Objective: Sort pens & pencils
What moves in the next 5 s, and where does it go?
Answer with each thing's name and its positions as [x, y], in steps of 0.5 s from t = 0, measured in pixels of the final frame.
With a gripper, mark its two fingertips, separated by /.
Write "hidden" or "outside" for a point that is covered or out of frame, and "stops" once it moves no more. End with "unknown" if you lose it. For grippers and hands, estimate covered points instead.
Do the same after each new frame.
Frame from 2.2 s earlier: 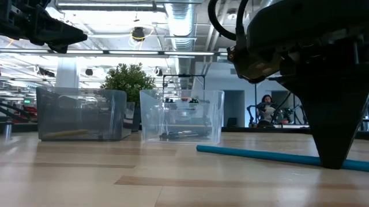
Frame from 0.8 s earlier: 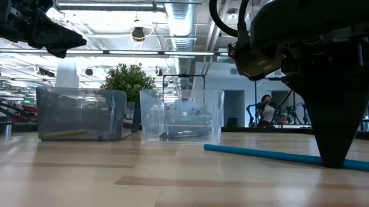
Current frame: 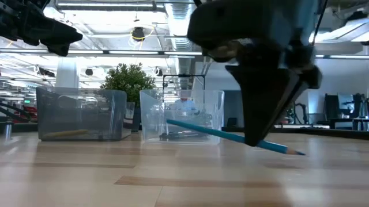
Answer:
blue pencil: [236, 137] [200, 120] [166, 87] [133, 51] [110, 24] [103, 14] [102, 14] [100, 12] [101, 12] stops
robot's left gripper: [81, 37]/[76, 34] [81, 38]/[76, 34] [81, 36]/[75, 32] [72, 16]/[63, 9] [81, 18]/[64, 3] [84, 2]/outside outside outside outside stops
robot's right gripper: [257, 144]/[260, 143] [227, 135]/[231, 136] [163, 66]/[167, 69] [145, 58]/[148, 59] [114, 29]/[117, 31] [107, 20]/[110, 22] [107, 20]/[110, 22] [105, 17]/[108, 19] stops

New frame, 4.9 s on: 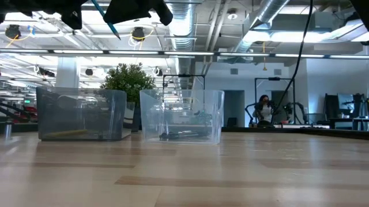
blue pencil: [102, 14] [104, 17] [108, 27] [102, 27] [98, 43] [100, 56] [102, 76] [100, 91] [94, 101] [87, 111] [84, 123]
gray translucent bin: [84, 114] [84, 114] [84, 114] [84, 114] [84, 114] [84, 114] [84, 114] [84, 114] [78, 114] [72, 113] [68, 113]
robot's left gripper: outside outside [100, 6]/[100, 6] [99, 10]/[99, 10] [101, 34]/[101, 33] [102, 46]/[102, 45] [105, 70]/[105, 69] [102, 84]/[103, 83] [89, 95]/[90, 94] [77, 107]/[79, 107] [81, 109]/[83, 107]
robot's right gripper: [105, 16]/[108, 18] [106, 18]/[111, 21] [113, 27]/[121, 33] [175, 68]/[184, 68] [215, 42]/[221, 39] [235, 49]/[242, 51] [237, 57]/[242, 58] [238, 59]/[241, 57] [236, 66]/[241, 63] [235, 71]/[241, 68] [235, 72]/[240, 70]

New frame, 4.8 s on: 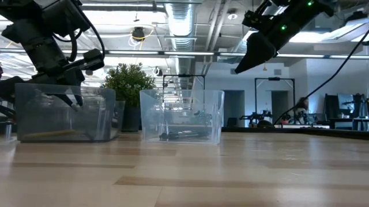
blue pencil: [84, 117] [84, 132] [73, 133] stops
robot's left gripper: [80, 109]/[83, 107] [81, 109]/[84, 107] [80, 111]/[87, 108] [108, 69]/[112, 63] [115, 12]/[115, 8] [83, 3]/outside [89, 29]/[86, 26] [98, 44]/[96, 41] [99, 48]/[97, 46] stops
robot's right gripper: [235, 72]/[239, 70] [235, 72]/[240, 70] [236, 74]/[241, 71] [236, 73]/[240, 70] [226, 50]/[231, 53] [242, 37]/[246, 42] [254, 45]/[257, 52] [260, 57]/[262, 65] [264, 60]/[265, 67] [275, 58]/[276, 65] [283, 53]/[284, 61]

